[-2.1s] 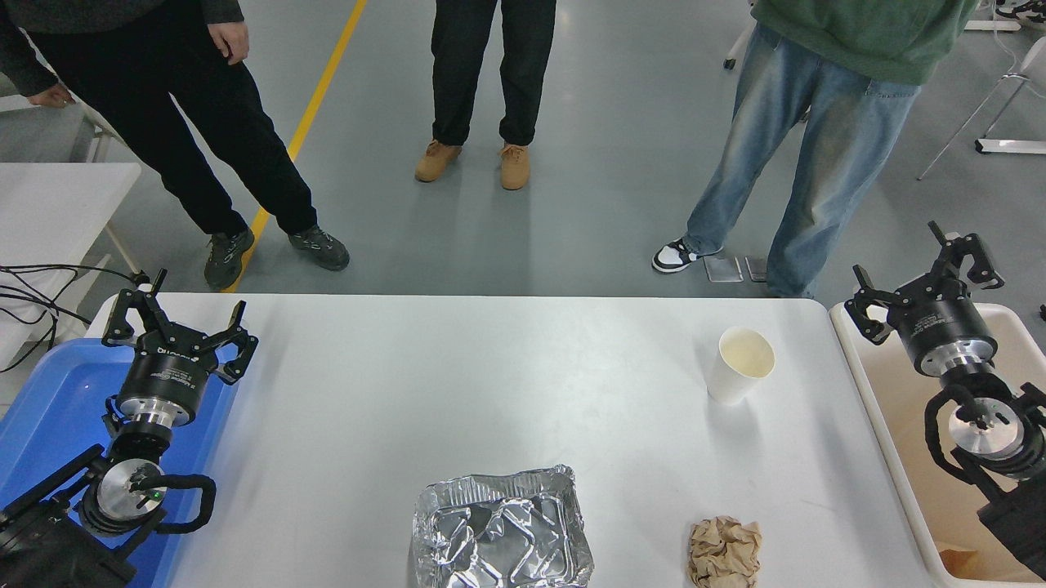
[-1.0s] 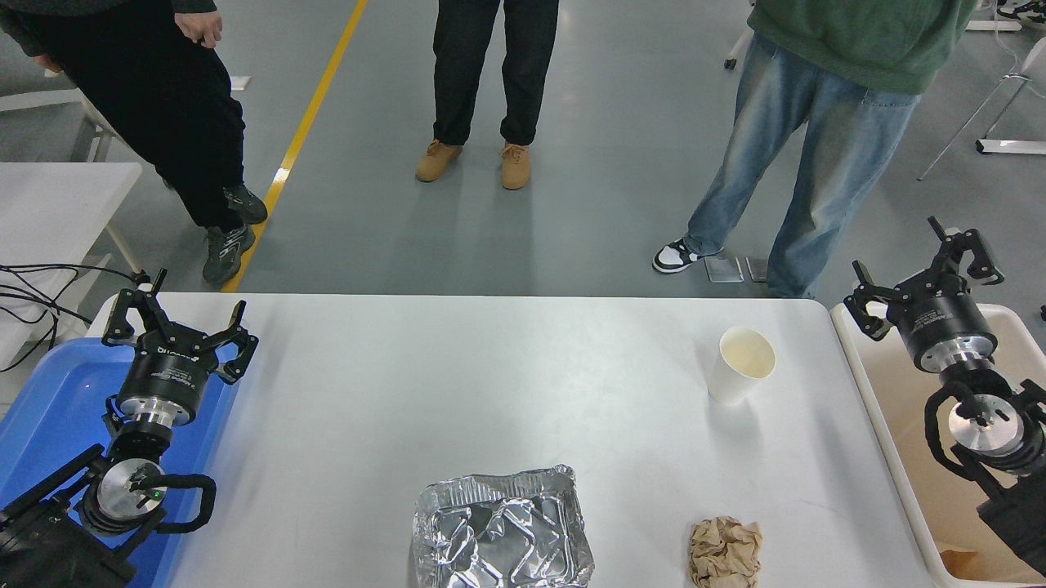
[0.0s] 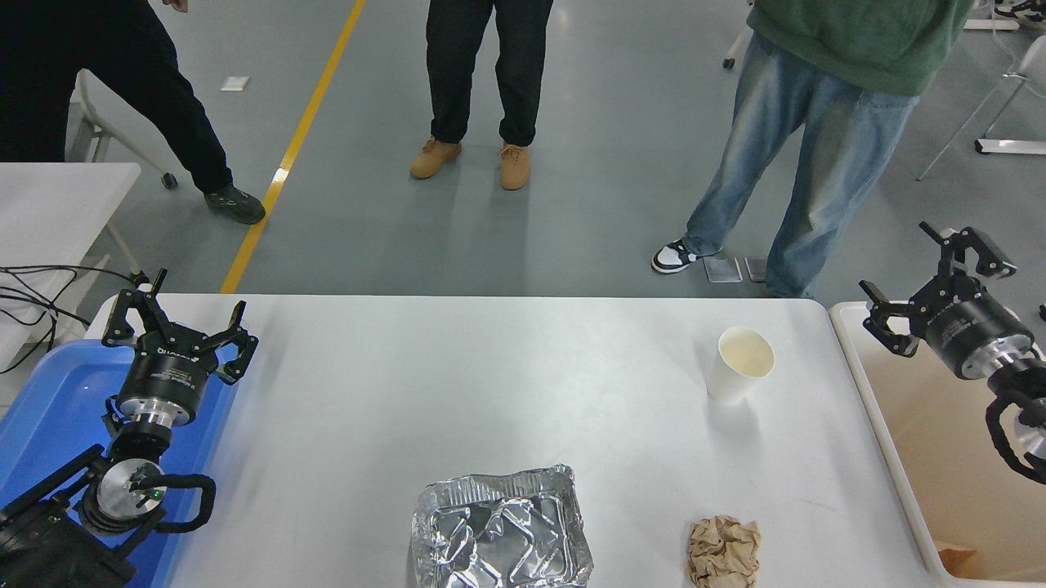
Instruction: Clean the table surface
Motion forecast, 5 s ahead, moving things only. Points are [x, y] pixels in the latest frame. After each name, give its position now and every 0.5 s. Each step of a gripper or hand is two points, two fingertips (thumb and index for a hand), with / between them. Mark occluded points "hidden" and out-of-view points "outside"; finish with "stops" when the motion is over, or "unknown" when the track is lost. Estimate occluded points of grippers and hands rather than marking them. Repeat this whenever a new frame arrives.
human hand on the left: outside outside [27, 144]/[32, 152] [33, 149]/[42, 157] [26, 143]/[29, 155] [33, 140]/[34, 155] [41, 144]/[42, 158] [49, 145]/[49, 158] stops
human hand on the right: [172, 5]/[183, 13] outside [72, 56]/[86, 70] [50, 88]/[61, 108] [27, 137]/[36, 160] [37, 144]/[49, 160] [44, 146]/[56, 161] [52, 147]/[69, 160] stops
robot's right gripper: [927, 221]/[869, 275] [885, 228]/[860, 295] [837, 229]/[849, 287] [768, 274]/[811, 309] [729, 317]/[785, 326] [727, 328]/[784, 331] [729, 336]/[786, 340] [735, 343]/[792, 347] [724, 354]/[781, 358] stops

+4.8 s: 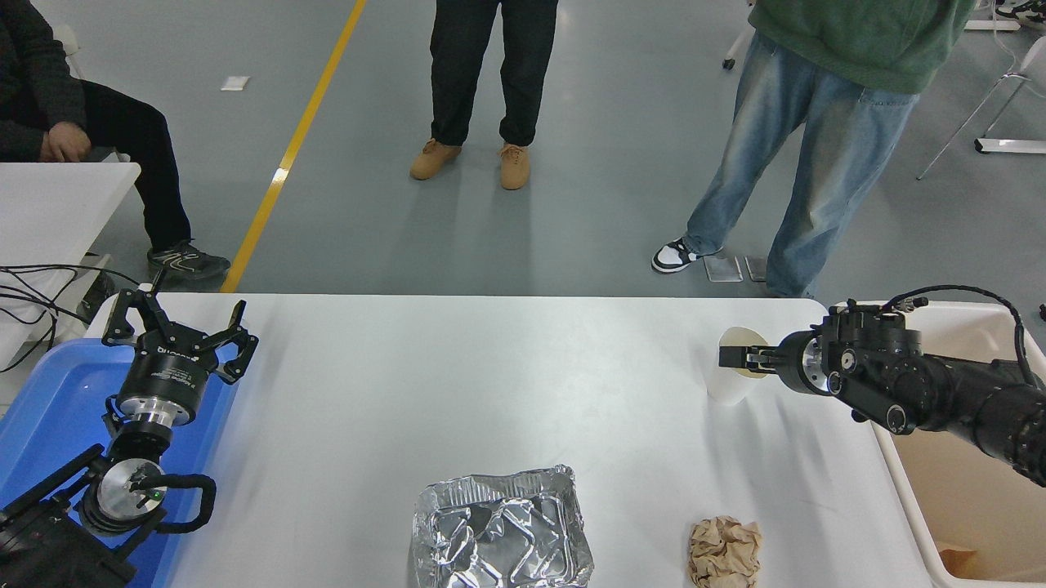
white paper cup: [739, 366] [739, 366] [739, 363] [723, 367] [719, 364] [733, 345] [772, 345] [847, 318] [923, 305] [994, 297] [1026, 320]
robot's right gripper: [720, 359]/[777, 363] [721, 359]/[777, 363] [728, 365]/[762, 368] [729, 367]/[729, 367] [723, 367]/[723, 367] [741, 350]/[741, 350] [782, 351]/[782, 351] [855, 324]/[855, 324] [929, 308]/[929, 308] [1010, 304]/[1010, 304] outside

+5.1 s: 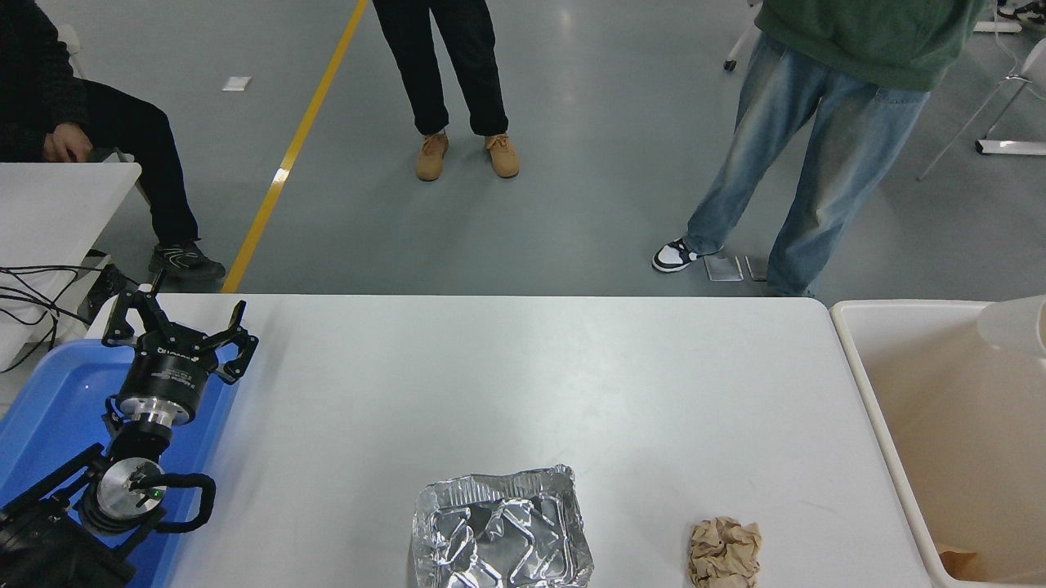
white paper cup: [1031, 327] [1014, 390] [986, 424] [987, 439] [990, 439] hidden hidden hidden hidden hidden hidden
robot's right gripper: outside [1029, 396]/[1029, 396] [995, 431]/[995, 431] [992, 448]/[992, 448] [991, 436]/[1016, 454] [994, 420]/outside [998, 387]/outside [1025, 332]/[1021, 395] [979, 271]/[938, 328] [894, 231]/[835, 281] [864, 226]/[798, 268]

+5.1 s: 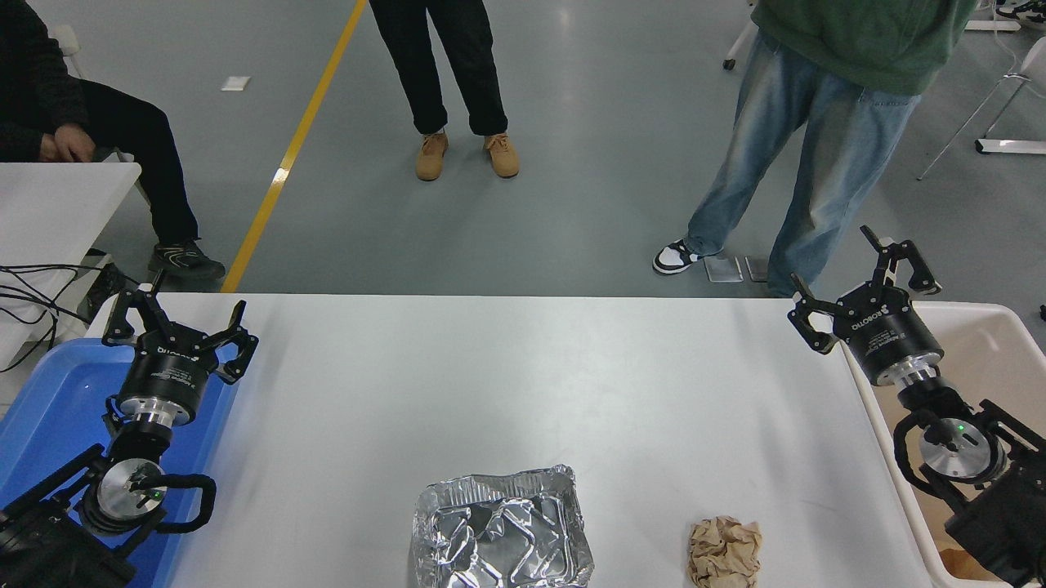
robot's right gripper: [865, 226]/[799, 268] [840, 227]/[785, 279] [774, 233]/[750, 298] [706, 246]/[711, 305] [628, 317]/[663, 340] [595, 419]/[643, 409] [601, 485]/[653, 457] [599, 495]/[658, 479] [586, 527]/[651, 525] [555, 532]/[619, 537] [525, 528]/[584, 533]

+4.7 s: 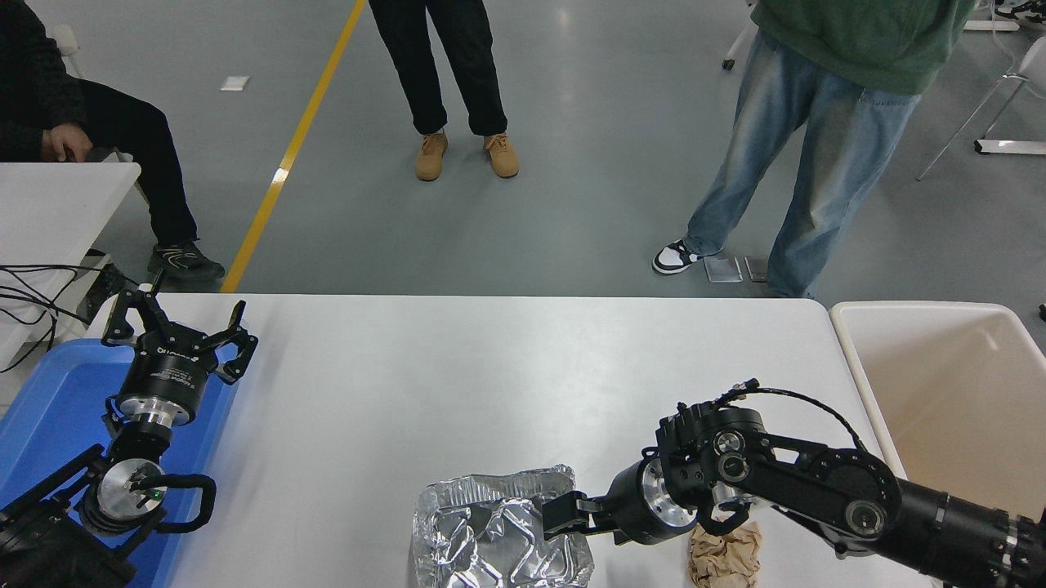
aluminum foil tray: [500, 536] [500, 536] [500, 536] [500, 536] [486, 538] [471, 538] [495, 529] [541, 511] [594, 466] [659, 400] [769, 291]
robot's right gripper: [539, 536]/[602, 542] [522, 526]/[581, 529] [527, 529]/[583, 529] [524, 539]/[570, 536] [533, 536]/[541, 535] [530, 532]/[530, 532] [552, 518]/[552, 518] [601, 505]/[601, 505] [645, 455]/[645, 455] [724, 388]/[724, 388] [847, 290]/[847, 290]

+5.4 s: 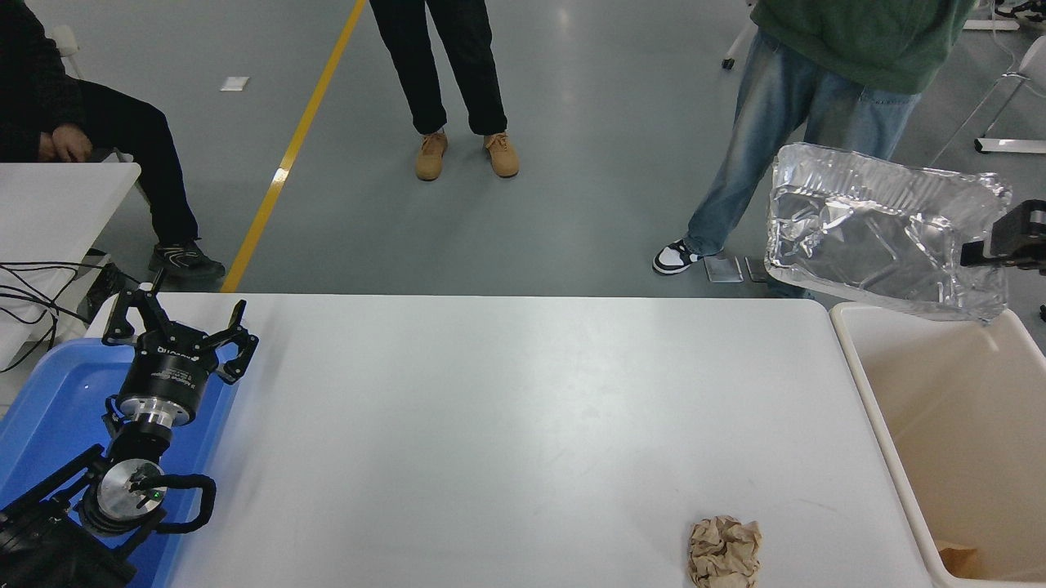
aluminum foil tray: [886, 232] [950, 238] [985, 279] [1002, 338] [1030, 394] [1010, 436] [981, 438] [979, 433] hidden hidden hidden
human hand on the left: [47, 147]/[49, 160] [47, 147]/[49, 160] [47, 147]/[49, 160] [35, 141]/[36, 153] [5, 127]/[3, 134] [26, 95]/[16, 110] [120, 115]/[111, 127] [178, 135]/[171, 145] outside outside outside
human hand on the right: [57, 147]/[72, 162] [57, 147]/[72, 162] [57, 147]/[72, 162] [58, 150]/[72, 163] [59, 157]/[72, 165] [185, 29]/[195, 40] [276, 37]/[290, 49] [316, 17]/[327, 27] outside outside outside
robot's right gripper: [965, 250]/[965, 250] outside outside outside outside outside [1042, 489]/[1042, 489] [1040, 483]/[1040, 483] [1032, 452]/outside [1036, 423]/outside outside

